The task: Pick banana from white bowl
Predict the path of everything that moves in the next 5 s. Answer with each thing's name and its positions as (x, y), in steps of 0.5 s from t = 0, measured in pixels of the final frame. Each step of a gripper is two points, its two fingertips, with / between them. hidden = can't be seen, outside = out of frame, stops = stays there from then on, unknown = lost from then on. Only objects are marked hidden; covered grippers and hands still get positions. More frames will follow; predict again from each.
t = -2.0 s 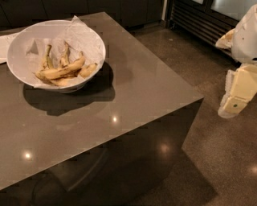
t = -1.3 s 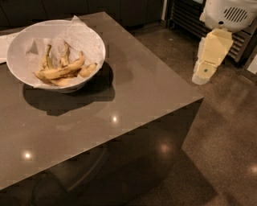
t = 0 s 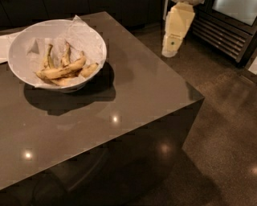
robot gripper: (168, 55)/(173, 0) (165, 52)/(171, 0) (155, 48)/(157, 0) (145, 49)/(142, 0) (142, 47)/(139, 0) (128, 44)/(121, 0) (121, 42)/(113, 0) (109, 41)/(95, 1) (93, 41)/(73, 2) (85, 45)/(68, 8) (78, 48)/(65, 12)

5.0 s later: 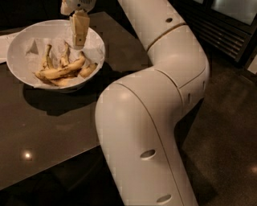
robot gripper: (78, 48)/(65, 12) (68, 51)/(65, 16) (62, 55)/(66, 22) (60, 61)/(67, 29) (61, 68)/(67, 36) (64, 69)/(66, 48) (64, 71)/(65, 55) (65, 73)/(65, 57) (66, 75)/(66, 61) (67, 77)/(68, 63) (68, 78)/(69, 65)

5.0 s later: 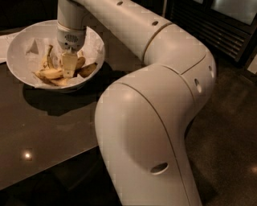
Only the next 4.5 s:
spotted yellow banana: (63, 71) (65, 70) (69, 70) (69, 64) (68, 57) (66, 56) (67, 53) (70, 53) (72, 52) (74, 51)
robot gripper: (68, 78)/(69, 65) (70, 77)/(70, 65) (73, 76)/(73, 66) (72, 71)/(73, 60) (71, 66)/(73, 54) (70, 65)/(71, 53) (70, 62)/(71, 49) (71, 63)/(73, 50) stops

